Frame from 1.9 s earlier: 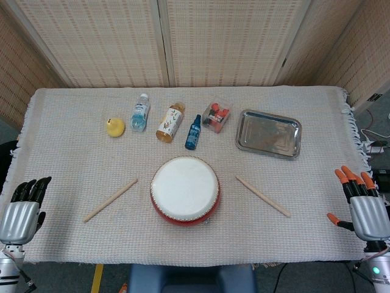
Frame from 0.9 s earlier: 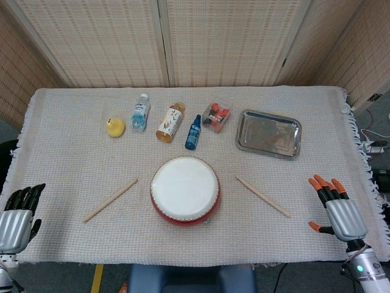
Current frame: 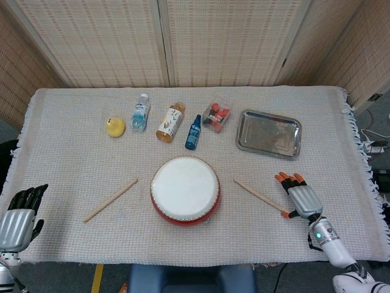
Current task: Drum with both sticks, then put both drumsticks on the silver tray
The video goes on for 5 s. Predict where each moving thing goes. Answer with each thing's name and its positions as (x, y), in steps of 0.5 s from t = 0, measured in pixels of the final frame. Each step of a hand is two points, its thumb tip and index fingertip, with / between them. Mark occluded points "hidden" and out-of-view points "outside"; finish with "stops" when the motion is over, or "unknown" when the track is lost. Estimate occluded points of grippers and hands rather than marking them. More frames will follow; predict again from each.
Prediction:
wooden drumstick: (263, 197) (266, 192) (266, 190) (266, 190) (266, 190) (266, 189) (264, 186) (265, 183) (275, 179) (279, 175) (282, 175)
right robot hand: (282, 213)/(276, 176) (284, 202)/(281, 170) (263, 192)/(261, 175) (253, 191)/(250, 178) (251, 190)/(249, 181) (250, 188)/(248, 182) (249, 185)/(246, 179) (263, 181)/(259, 174) (279, 175)/(271, 169) (282, 175)/(272, 170) (280, 181)/(271, 178)

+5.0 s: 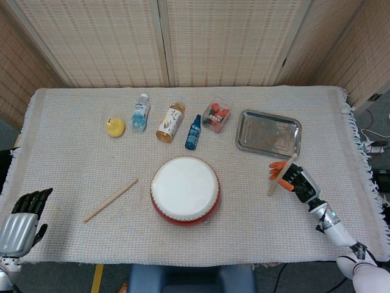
wooden drumstick: (282, 175) (281, 179) (290, 188) (280, 188) (272, 187) (276, 187) (291, 178) (301, 174) stops
wooden drumstick: (110, 201) (110, 201) (110, 201) (110, 201) (110, 201) (110, 201) (110, 201) (110, 201) (110, 201) (112, 212) (104, 217)
left robot hand: (46, 225)/(52, 189) (46, 225)/(52, 189) (47, 225)/(53, 189) (48, 225)/(55, 189) (49, 224)/(57, 189) (60, 217)/(71, 184) (76, 212)/(89, 186) (92, 217)/(104, 197) (92, 222)/(104, 200) (89, 219)/(96, 211) (78, 219)/(86, 209)
right robot hand: (280, 181)/(271, 178) (270, 189)/(274, 181) (266, 193)/(275, 189) (258, 195)/(273, 193) (259, 191)/(272, 193) (270, 191)/(280, 194) (286, 184)/(295, 186) (295, 180)/(304, 182) stops

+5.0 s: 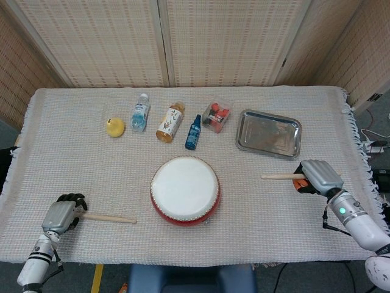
wooden drumstick: (302, 176) (306, 176) (309, 176) (309, 177) (309, 178) (307, 179) (306, 180) (308, 180) (312, 178) stops
wooden drumstick: (104, 217) (104, 217) (104, 217) (105, 216) (105, 214) (96, 205) (80, 199) (77, 197) (90, 190) (102, 188) (102, 192)
left robot hand: (78, 219)/(86, 209) (96, 221)/(105, 212) (108, 222)/(116, 215) (108, 221)/(115, 217) (108, 220)/(112, 216) (96, 208)/(95, 202) (79, 199)/(82, 192) (80, 194)/(83, 187) (103, 192)/(102, 186) (112, 192)/(109, 187) (116, 196)/(108, 192)
right robot hand: (294, 181)/(305, 184) (298, 180)/(309, 183) (301, 181)/(312, 184) (300, 181)/(313, 184) (300, 182)/(312, 185) (299, 183)/(310, 186) (298, 184)/(309, 187) (299, 183)/(311, 187) (303, 182)/(315, 186) stops

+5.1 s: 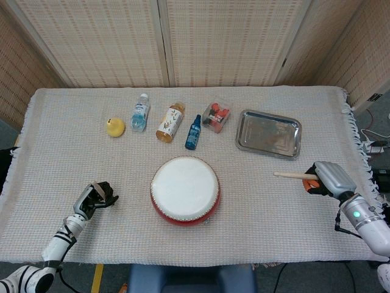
wooden drumstick: (314, 177) (314, 178) (314, 178) (312, 177) (313, 179) (296, 183) (254, 179) (249, 170) (245, 169) (236, 171) (228, 165)
wooden drumstick: (102, 193) (93, 193) (94, 189) (96, 189) (98, 193) (89, 190) (101, 182) (119, 175) (128, 175) (130, 174) (139, 181)
left robot hand: (117, 197)/(108, 193) (117, 195)/(106, 193) (114, 192)/(104, 195) (113, 193)/(104, 197) (107, 198)/(100, 199) (87, 197)/(92, 186) (97, 186)/(104, 178) (116, 179)/(121, 172) (125, 180)/(130, 172) (127, 179)/(132, 171) (136, 186)/(141, 178)
right robot hand: (304, 181)/(316, 184) (305, 181)/(317, 185) (304, 181)/(316, 185) (302, 181)/(315, 184) (303, 182)/(316, 186) (289, 187)/(300, 190) (251, 185)/(260, 186) (247, 176)/(254, 177) (244, 175)/(251, 176) (235, 177)/(241, 177) (227, 171)/(234, 172)

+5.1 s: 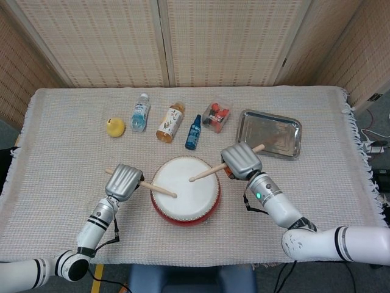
wooden drumstick: (227, 164) (229, 167) (229, 165) (229, 166) (230, 165) (231, 165) (228, 165) (227, 167) (236, 163) (257, 145) (273, 129)
wooden drumstick: (141, 183) (135, 176) (135, 177) (135, 178) (135, 178) (135, 177) (139, 180) (138, 180) (122, 174) (104, 174) (95, 177)
left robot hand: (138, 187)/(143, 179) (131, 181)/(136, 173) (132, 181)/(136, 173) (131, 182)/(136, 174) (131, 182)/(136, 174) (131, 181)/(136, 173) (135, 184)/(140, 176) (134, 184)/(139, 176) (119, 178)/(123, 170) (103, 180)/(107, 170) (94, 183)/(98, 173)
right robot hand: (225, 169)/(233, 170) (227, 172)/(235, 173) (228, 170)/(235, 172) (228, 171)/(235, 173) (229, 170)/(236, 171) (230, 170)/(237, 172) (227, 170)/(234, 172) (226, 171)/(233, 173) (235, 168)/(242, 169) (254, 149)/(261, 150) (269, 134)/(275, 134)

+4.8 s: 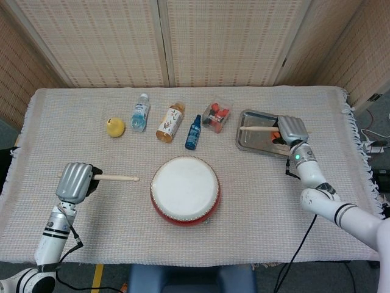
wooden drumstick: (275, 129) (271, 129) (265, 139) stops
wooden drumstick: (98, 177) (90, 178) (87, 178) (102, 178) (127, 177) (142, 173) (154, 171) (159, 170) stops
left robot hand: (97, 183)/(101, 173) (90, 183)/(93, 173) (86, 183)/(89, 173) (100, 183)/(104, 174) (124, 182)/(129, 174) (138, 178)/(142, 170) (149, 176)/(154, 168) (155, 175)/(159, 167) stops
right robot hand: (271, 134)/(278, 135) (267, 134)/(271, 133) (263, 140)/(268, 119) (254, 140)/(257, 117) (240, 161)/(235, 133) (208, 178)/(203, 156) (185, 181)/(180, 162) (176, 182)/(173, 166) (173, 181)/(171, 168) (172, 178)/(170, 168) (171, 177)/(170, 168)

